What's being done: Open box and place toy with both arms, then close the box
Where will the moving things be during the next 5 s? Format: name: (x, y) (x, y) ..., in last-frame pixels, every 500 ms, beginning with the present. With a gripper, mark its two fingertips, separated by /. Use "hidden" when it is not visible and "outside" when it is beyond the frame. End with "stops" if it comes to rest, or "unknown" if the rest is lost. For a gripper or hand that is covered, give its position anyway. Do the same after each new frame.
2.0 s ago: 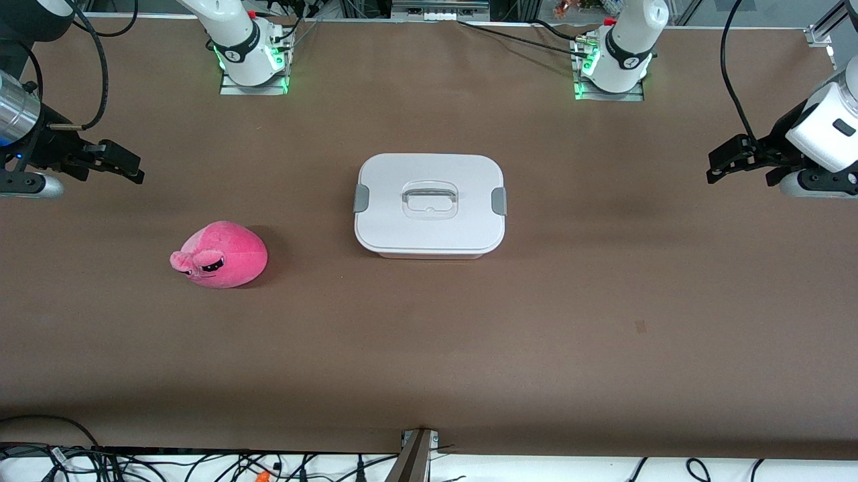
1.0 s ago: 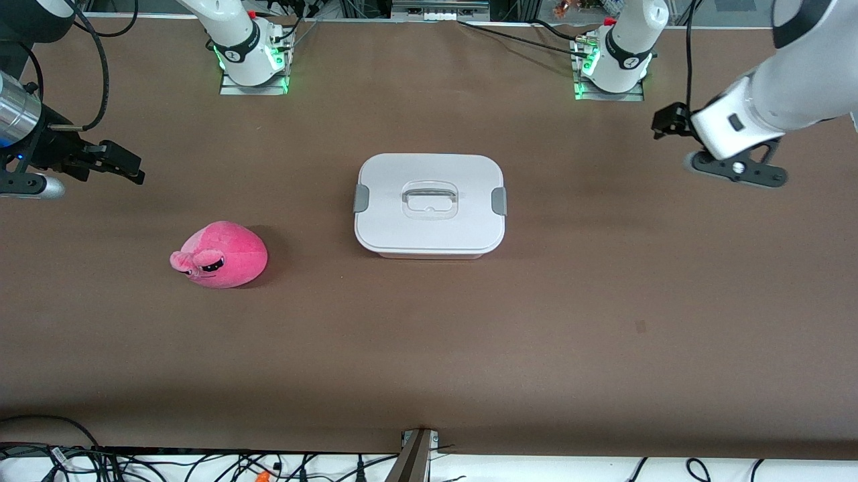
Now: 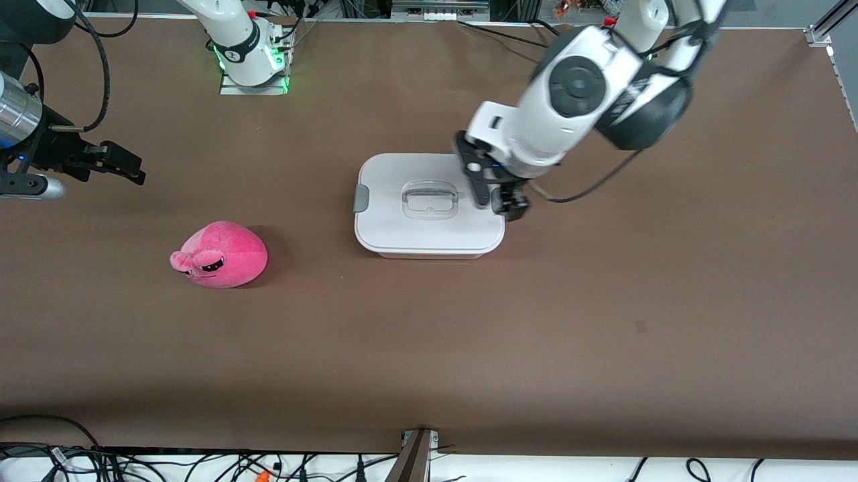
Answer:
white box lid with grey handle: (430, 202) (430, 202) (430, 202) (430, 202) (432, 200) (454, 189) (533, 181) (644, 204) (710, 217) (721, 220) (721, 220)
pink plush toy: (221, 254) (221, 254) (221, 254) (221, 254) (221, 254) (221, 254) (221, 254) (221, 254) (221, 254) (229, 255) (260, 234)
robot's left gripper: (486, 168)/(502, 209) (431, 168)/(438, 206) (432, 176)/(437, 207) (433, 193)/(434, 198) (433, 194)/(433, 196) (454, 176)/(455, 179) (533, 165)/(533, 168) (659, 203)/(659, 207) (727, 214)/(728, 218) stops
robot's right gripper: (90, 177)/(140, 180) (90, 177)/(140, 180) (90, 177)/(140, 180) (91, 177)/(141, 180) (93, 178)/(142, 181) (115, 199)/(162, 202) (147, 221)/(190, 223) (183, 243)/(221, 244) (192, 247)/(223, 249) (209, 250)/(219, 250) (241, 226)/(244, 225)

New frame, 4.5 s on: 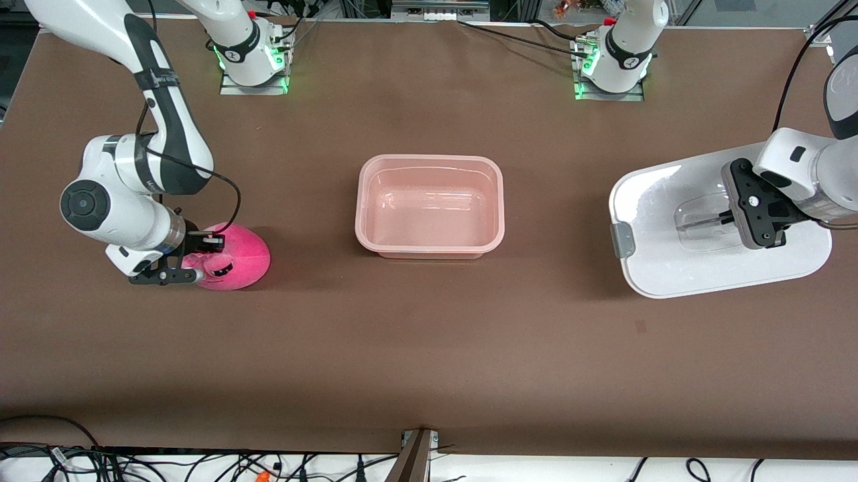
white box lid with grey handle: (721, 220) (721, 220) (721, 220) (721, 220) (720, 220) (720, 220) (719, 219) (717, 218) (712, 217) (629, 223) (509, 226)
pink plush toy: (227, 256) (257, 237) (297, 197) (341, 191) (385, 185) (400, 199) (409, 211) (419, 213) (429, 216) (429, 216) hidden
robot's left gripper: (726, 216)/(728, 220) (727, 216)/(728, 220) (726, 216)/(727, 220) (725, 216)/(726, 220) (725, 216)/(726, 220) (725, 216)/(727, 219) (725, 215)/(727, 219) (725, 215)/(727, 219) (720, 215)/(721, 219) (635, 212)/(635, 216) (499, 210)/(499, 213)
robot's right gripper: (208, 250)/(218, 250) (239, 229)/(241, 228) (285, 179)/(288, 177) (360, 146)/(362, 144) (391, 161)/(392, 159) (405, 187)/(406, 185) (415, 207)/(416, 204) (429, 223)/(444, 202) (373, 257)/(410, 229) (252, 252)/(304, 231) (143, 176)/(198, 171)

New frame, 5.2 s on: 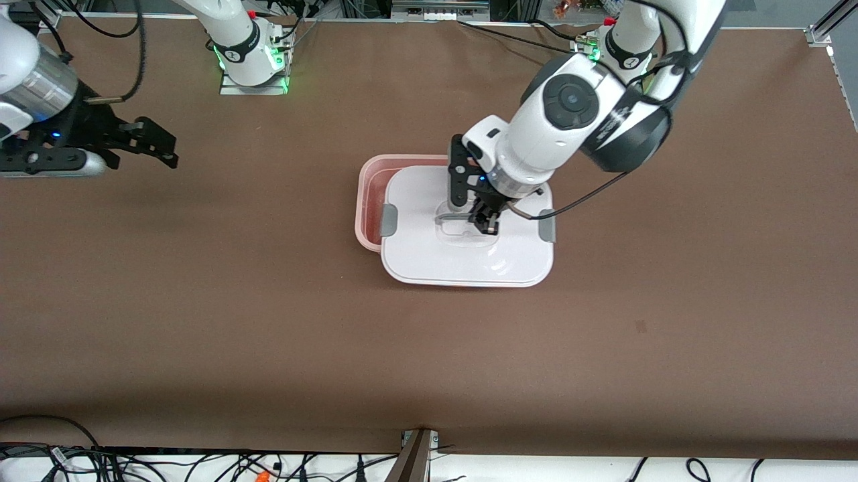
white box lid with grey handle: (466, 226) (449, 218) (441, 211) (439, 210) (439, 212) (433, 210) (430, 206) stops
robot's left gripper: (473, 216)/(473, 219) (442, 205)/(443, 208) (443, 198)/(443, 201) (443, 201)/(444, 204) (446, 204)/(447, 207) (436, 201)/(437, 203) (433, 196)/(433, 199) stops
robot's right gripper: (121, 164)/(174, 163) (84, 161)/(134, 166) (91, 166)/(141, 171) stops

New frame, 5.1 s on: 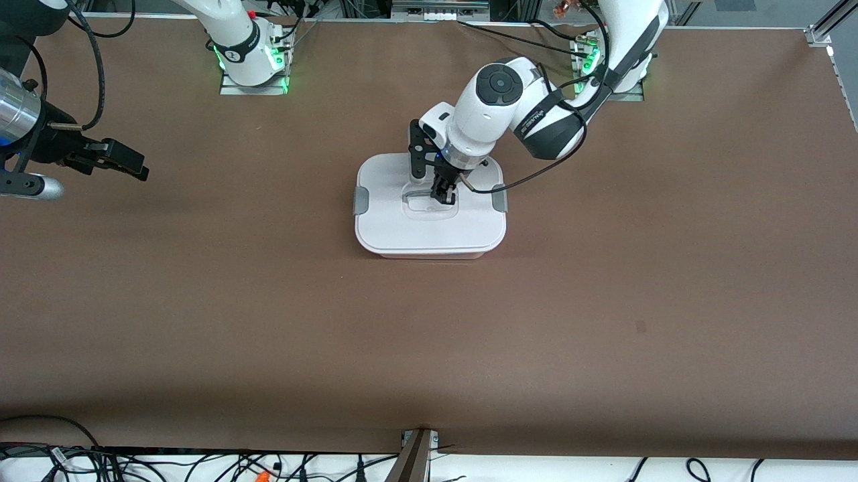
robot's left gripper: (434, 193)/(434, 196) (434, 193)/(434, 195) (433, 192)/(433, 194) (434, 192)/(434, 195) (434, 193)/(434, 196) (435, 186)/(435, 202) (446, 175)/(448, 212) (529, 174)/(552, 217) (640, 173)/(678, 212) (675, 179)/(728, 205) (697, 196)/(753, 198)

